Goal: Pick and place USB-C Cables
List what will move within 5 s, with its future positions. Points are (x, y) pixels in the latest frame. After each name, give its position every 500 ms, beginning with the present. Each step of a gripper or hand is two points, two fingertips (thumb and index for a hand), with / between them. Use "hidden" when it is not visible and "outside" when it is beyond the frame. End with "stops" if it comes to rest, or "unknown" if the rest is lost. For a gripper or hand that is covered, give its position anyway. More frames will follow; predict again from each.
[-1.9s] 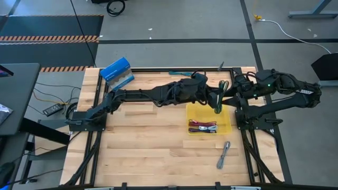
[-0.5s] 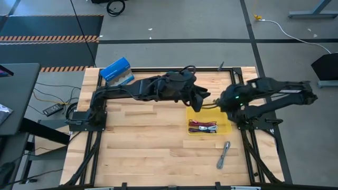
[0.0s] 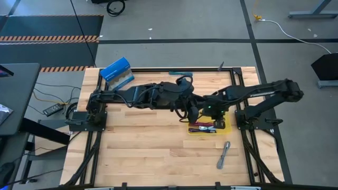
green coiled cable: (204, 116) (205, 124) stops
gray coiled cable: (223, 155) (223, 155) (223, 155) (223, 155) (223, 155) (223, 155) hidden hidden hidden hidden (208, 117)
robot's left gripper: (206, 100)/(208, 104) (203, 105)/(205, 110) (193, 103)/(196, 107) (193, 102)/(197, 106) (192, 109)/(196, 111) (191, 115)/(195, 116) (191, 114)/(195, 116) (190, 117)/(194, 119) (188, 118)/(192, 120) (188, 114)/(192, 117) (190, 109)/(193, 112)
robot's right gripper: (212, 120)/(212, 119) (211, 122)/(212, 118) (222, 124)/(221, 120) (230, 138)/(227, 133) (231, 151)/(226, 146) (229, 154)/(223, 148) (227, 154)/(222, 148) (225, 154)/(224, 153) (218, 141)/(218, 140) (212, 119)/(212, 118) (209, 117)/(209, 116)

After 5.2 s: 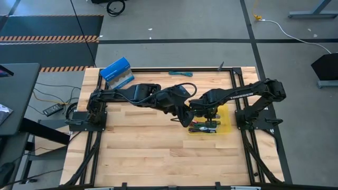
hand on the left: outside outside outside outside outside outside (166, 187)/(164, 178) (161, 186)/(159, 175) (159, 186)/(160, 174) (162, 187)/(162, 175) (163, 187)/(163, 176)
robot's left gripper: (192, 110)/(194, 113) (193, 109)/(196, 113) (182, 106)/(185, 110) (174, 79)/(177, 83) (173, 72)/(175, 76) (171, 72)/(172, 76) (175, 69)/(176, 73) (170, 68)/(172, 72) (170, 71)/(172, 73) (173, 73)/(174, 75) (174, 76)/(174, 77)
robot's right gripper: (209, 117)/(209, 116) (208, 119)/(208, 116) (211, 118)/(212, 114) (210, 115)/(210, 111) (206, 104)/(206, 100) (202, 90)/(203, 86) (199, 88)/(200, 85) (198, 90)/(198, 88) stops

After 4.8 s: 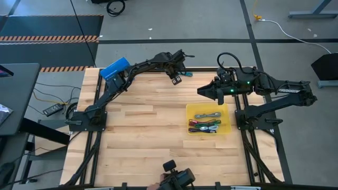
hand on the right: outside outside outside outside outside (213, 189)/(214, 179) (212, 187)/(213, 176) (210, 185)/(211, 173) (213, 181)/(214, 169) (213, 180)/(214, 169) outside
robot's left gripper: (173, 75)/(174, 76) (172, 76)/(173, 77) (175, 65)/(175, 65) (186, 46)/(186, 46) (196, 69)/(196, 70) (198, 76)/(199, 76) (200, 76)/(200, 76) (199, 78)/(199, 78) (199, 76)/(199, 76) stops
robot's right gripper: (198, 92)/(198, 90) (198, 92)/(198, 90) (198, 81)/(199, 79) (194, 79)/(196, 76) (192, 84)/(193, 80) (187, 82)/(188, 74) (185, 82)/(187, 74) (184, 79)/(186, 72) (187, 79)/(188, 71) (187, 79)/(189, 73) (191, 77)/(191, 76)

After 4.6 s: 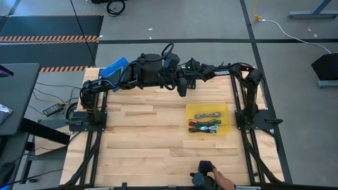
teal coiled cable: hidden hidden (204, 81) (205, 93) (206, 112) (207, 117) (208, 119) (210, 119) stops
robot's left gripper: (198, 74)/(199, 74) (198, 74)/(199, 74) (198, 74)/(199, 74) (199, 74)/(199, 74) (199, 74)/(199, 75) (199, 78)/(199, 79) (194, 81)/(194, 81) (182, 90)/(182, 91) (177, 110)/(177, 110) (175, 112)/(175, 113) (172, 113)/(172, 113)
robot's right gripper: (188, 79)/(189, 73) (193, 78)/(193, 77) (198, 78)/(199, 78) (212, 101)/(212, 101) (218, 114)/(218, 113) (220, 120)/(220, 116) (221, 121)/(222, 118) (229, 116)/(229, 116) (235, 123)/(235, 123) (230, 121)/(230, 121) (231, 122)/(231, 122)

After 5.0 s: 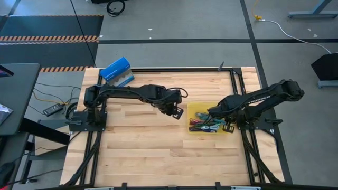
green coiled cable: (208, 123) (202, 123) (197, 123) (192, 122) (186, 122) (181, 122) (177, 122) (173, 121) (171, 118) (171, 116) (171, 115)
gray coiled cable: (208, 115) (203, 114) (198, 113) (193, 113) (188, 113) (184, 113) (180, 113) (176, 111) (174, 109) (174, 107) (173, 106)
teal coiled cable: (211, 119) (206, 118) (201, 117) (196, 117) (191, 116) (186, 116) (182, 117) (179, 116) (177, 113) stops
yellow plastic tray: (209, 118) (203, 118) (198, 117) (192, 117) (186, 117) (181, 117) (177, 117) (173, 115) (171, 113) (171, 111) (171, 110)
robot's left gripper: (172, 113)/(172, 113) (173, 111)/(173, 112) (172, 112)/(172, 112) (162, 113)/(162, 113) (158, 117)/(158, 117) (159, 118)/(159, 118) (155, 120)/(155, 120) (151, 116)/(151, 116) (151, 117)/(151, 117) (151, 113)/(151, 113) (151, 113)/(151, 113)
robot's right gripper: (231, 122)/(231, 122) (233, 123)/(233, 123) (229, 122)/(229, 122) (214, 119)/(214, 119) (210, 120)/(210, 120) (201, 120)/(201, 120) (197, 120)/(197, 120) (192, 120)/(192, 120) (191, 115)/(191, 115) stops

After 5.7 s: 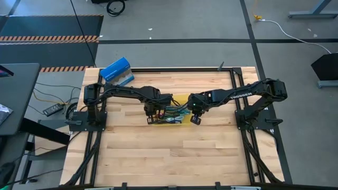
robot's left gripper: (151, 113)/(151, 114) (151, 113)/(151, 114) (149, 113)/(149, 114) (146, 113)/(146, 113) (165, 103)/(165, 103) (163, 95)/(163, 96) (154, 98)/(154, 98) (136, 102)/(136, 102) stops
robot's right gripper: (191, 113)/(191, 113) (192, 114)/(192, 114) (192, 115)/(192, 115) (193, 115)/(193, 113) (194, 109)/(195, 108) (212, 102)/(212, 101) (230, 94)/(230, 94) (238, 99)/(237, 99) (241, 84)/(241, 84) (247, 77)/(247, 77) (248, 77)/(248, 76)

